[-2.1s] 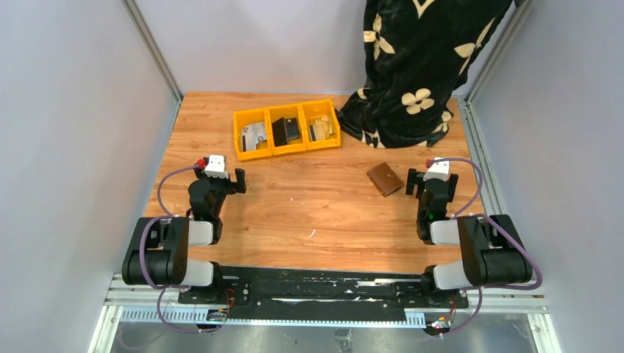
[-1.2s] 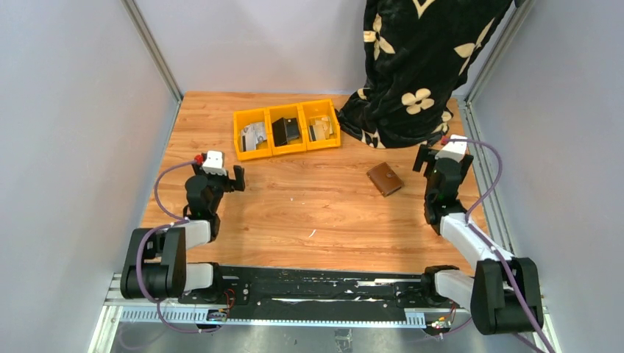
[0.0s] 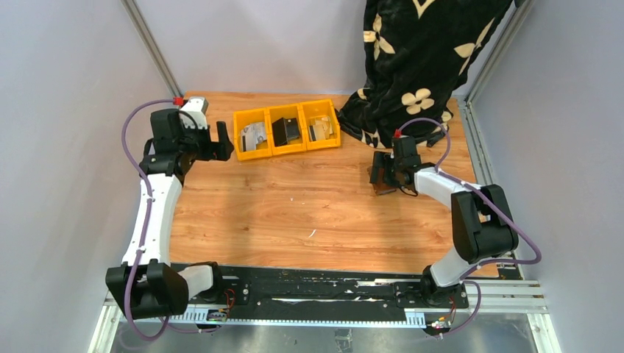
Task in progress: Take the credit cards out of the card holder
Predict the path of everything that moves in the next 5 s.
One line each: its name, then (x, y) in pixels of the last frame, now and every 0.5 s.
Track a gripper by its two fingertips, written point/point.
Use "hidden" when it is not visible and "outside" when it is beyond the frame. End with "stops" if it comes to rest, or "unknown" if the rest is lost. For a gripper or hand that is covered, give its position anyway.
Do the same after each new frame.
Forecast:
brown leather card holder: (385, 178) (383, 177) (375, 174) (343, 172) (293, 162) (271, 160) (266, 167) (264, 174) (262, 174) stops
robot's left gripper: (206, 143)/(233, 145) (211, 147)/(237, 150) (214, 148)/(240, 152) (220, 153)/(244, 152) (247, 163)/(266, 161) (254, 159)/(268, 158) (261, 163)/(264, 162) (259, 164)/(262, 164) (256, 167)/(260, 166) stops
robot's right gripper: (371, 179)/(396, 183) (367, 182)/(392, 182) (365, 178)/(387, 179) (338, 177)/(358, 175) (290, 171)/(309, 164) (262, 175)/(281, 163) (256, 176)/(277, 161) (277, 155)/(298, 143) (258, 174)/(274, 160) (260, 173)/(273, 163) (263, 168)/(269, 164)

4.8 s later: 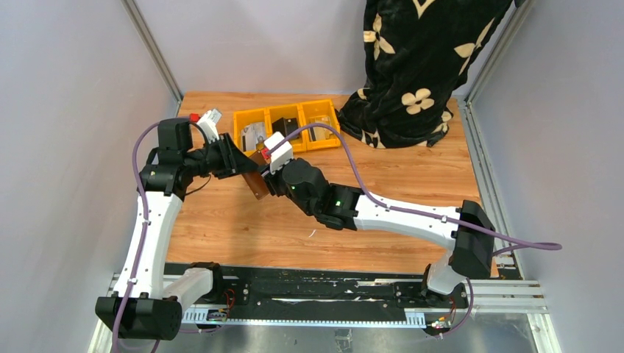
brown leather card holder: (258, 176) (258, 174) (260, 173) (264, 176) (263, 175) (262, 175) (264, 176) (265, 177) (279, 177) (282, 187) (266, 190)
robot's left gripper: (254, 166)/(258, 165) (253, 163)/(257, 162) (256, 165)/(259, 164) (258, 168)/(261, 167) (258, 166)/(261, 166) (258, 166)/(261, 166) (259, 168)/(262, 169) (259, 169)/(262, 170) (255, 169)/(266, 173) (249, 175)/(264, 187) (248, 185)/(263, 208)
robot's right gripper: (262, 170)/(273, 162) (265, 165)/(265, 165) (284, 149)/(284, 149) (294, 160)/(313, 149) (274, 181)/(290, 166) (269, 169)/(277, 164) (280, 165)/(281, 164) (280, 166)/(281, 166) (280, 166)/(280, 166) (279, 166)/(279, 166) (258, 163)/(259, 162)

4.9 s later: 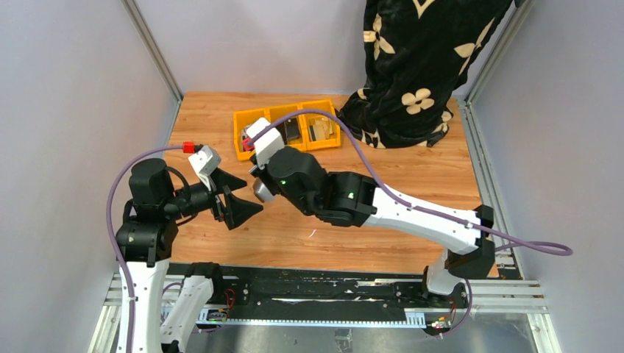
brown leather card holder: (267, 187) (258, 206) (260, 197) (267, 187) (273, 180) (274, 182) (272, 182) (272, 183) (272, 187) (272, 190) (273, 192)
robot's left gripper: (248, 183)/(263, 206) (241, 178)/(256, 194) (253, 184)/(256, 188) (258, 183)/(258, 183) (262, 173)/(262, 173) (261, 176)/(261, 176) (260, 176)/(260, 176) (260, 177)/(260, 177) (260, 180)/(260, 180) (258, 170)/(261, 184) (251, 184)/(259, 202)
robot's right gripper: (261, 162)/(261, 161) (254, 165)/(255, 165) (254, 172)/(254, 172) (270, 192)/(288, 167) (313, 212)/(321, 188) (298, 209)/(302, 186) (292, 199)/(296, 177) (280, 185)/(282, 163) (278, 180)/(277, 160) (272, 175)/(272, 175) (273, 177)/(273, 177)

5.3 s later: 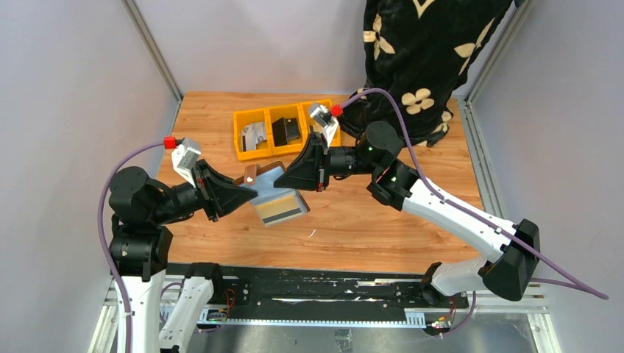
brown leather card holder: (274, 193) (275, 204) (274, 214) (270, 210) (269, 198) (270, 184) (270, 173) (270, 181) (270, 179) stops
gold credit card with black stripe: (278, 208) (277, 217) (274, 226) (273, 223) (269, 212) (267, 197) (266, 184) (267, 187) (264, 185) stops
robot's left gripper: (255, 188)/(256, 191) (260, 201)/(260, 201) (260, 205)/(260, 205) (260, 202)/(260, 202) (255, 191)/(263, 216) (261, 191)/(266, 208) (262, 190)/(262, 194) (261, 193)/(261, 196) (258, 194)/(263, 209) (259, 197)/(263, 218) (261, 185)/(263, 198)
robot's right gripper: (273, 184)/(273, 183) (276, 195)/(273, 182) (271, 202)/(271, 201) (269, 218)/(266, 202) (260, 198)/(260, 198) (269, 169)/(269, 169) (276, 163)/(276, 163) (276, 179)/(277, 172) (276, 182)/(276, 182) (276, 170)/(276, 170) (279, 172)/(279, 172)

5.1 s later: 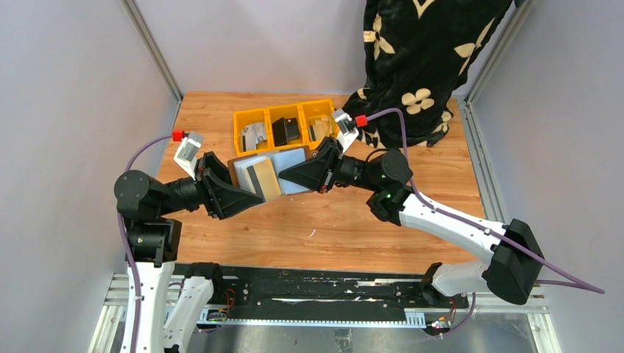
brown leather card holder: (272, 175) (273, 177) (271, 176) (270, 177) (272, 182) (272, 188) (275, 196) stops
gold credit card with black stripe: (263, 180) (267, 181) (265, 178) (266, 179) (268, 184) (269, 189) (270, 198) (276, 199) stops
robot's left gripper: (261, 187)/(262, 197) (262, 189)/(263, 192) (259, 184)/(261, 186) (260, 187)/(262, 189) (263, 193)/(264, 195) (264, 194)/(266, 199) (266, 199)/(265, 204) stops
robot's right gripper: (279, 172)/(279, 172) (283, 178)/(282, 171) (314, 145)/(323, 130) (274, 178)/(279, 169) (273, 183)/(276, 178) (273, 187)/(273, 187) (273, 193)/(273, 193) (283, 192)/(283, 192) (284, 192)/(284, 192) (291, 190)/(291, 190) (286, 198)/(286, 193)

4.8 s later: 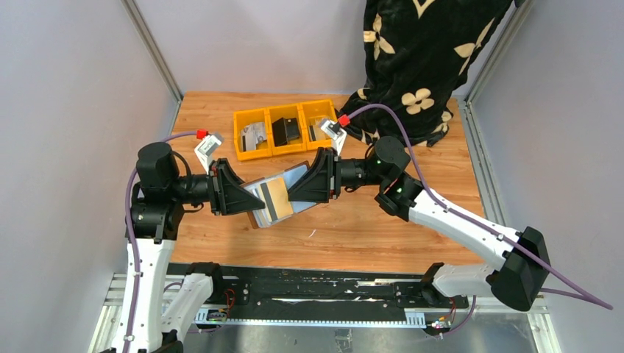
brown leather card holder: (280, 195) (276, 195) (273, 189) (278, 193) (279, 194) (278, 194) (277, 191) (271, 179) (262, 165) (262, 176) (263, 177)
gold credit card with black stripe: (277, 198) (273, 199) (270, 192) (274, 193) (277, 195) (287, 199) (297, 204) (310, 180) (329, 137) (327, 115) (321, 128)
robot's left gripper: (265, 201)/(265, 204) (265, 197)/(264, 207) (265, 203)/(264, 208) (265, 204)/(264, 207) (265, 205)/(264, 207) (265, 204)/(264, 207) (265, 203)/(264, 205) (265, 182)/(266, 183) (254, 175)/(257, 176) (254, 183)/(257, 184) (254, 185)/(257, 186)
robot's right gripper: (288, 196)/(287, 192) (279, 198)/(279, 198) (277, 188)/(277, 188) (283, 193)/(283, 193) (289, 193)/(289, 193) (289, 196)/(288, 193) (284, 192)/(284, 192) (292, 178)/(292, 178) (323, 117)/(323, 117) (329, 103)/(329, 103) (318, 99)/(321, 100)

